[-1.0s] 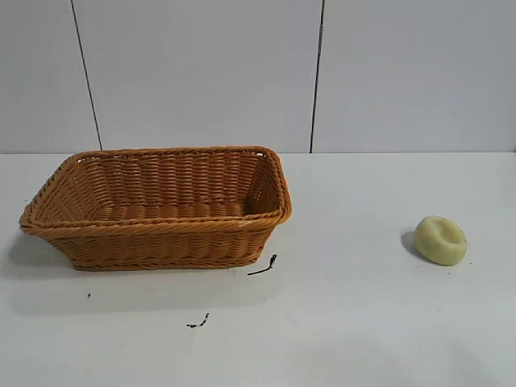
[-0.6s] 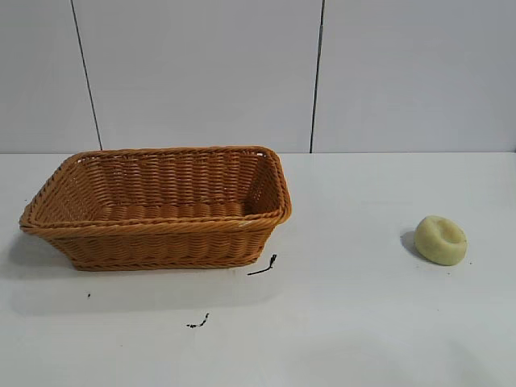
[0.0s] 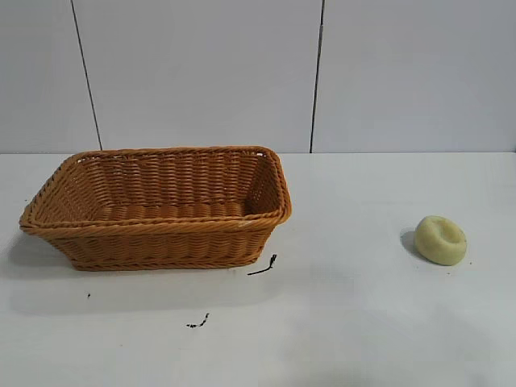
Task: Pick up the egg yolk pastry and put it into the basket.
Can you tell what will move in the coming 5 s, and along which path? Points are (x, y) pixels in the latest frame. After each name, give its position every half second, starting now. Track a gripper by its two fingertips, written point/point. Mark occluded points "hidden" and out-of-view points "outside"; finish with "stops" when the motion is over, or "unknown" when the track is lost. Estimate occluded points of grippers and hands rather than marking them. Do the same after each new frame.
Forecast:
pale yellow egg yolk pastry: (440, 240) (440, 240) (440, 240) (440, 240) (440, 240) (440, 241) (451, 188) (417, 76) (265, 53) (200, 161) (198, 184)
black robot gripper: outside outside (446, 173)/(514, 170) (423, 209)/(495, 206) (401, 245)/(474, 241) (420, 250)/(461, 239) (438, 200)/(468, 185) (403, 88)/(436, 70) (252, 63)/(283, 46) (190, 169)/(216, 154) (213, 133)/(256, 121)

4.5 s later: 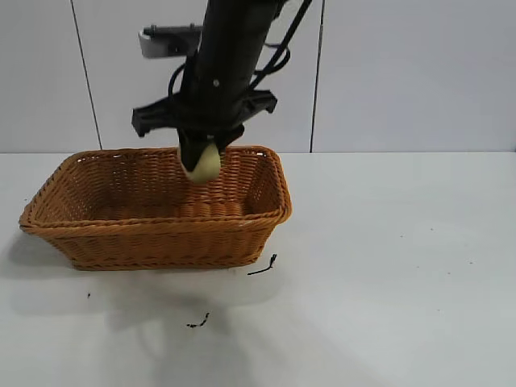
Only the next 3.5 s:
pale yellow egg yolk pastry: (200, 160) (198, 183) (196, 206) (195, 213) stops
black robot gripper: (189, 171)/(214, 156) (212, 134)/(254, 122) (234, 98)/(294, 89) (339, 86)/(404, 81) (389, 83)/(458, 84) (472, 86)/(510, 86) outside outside

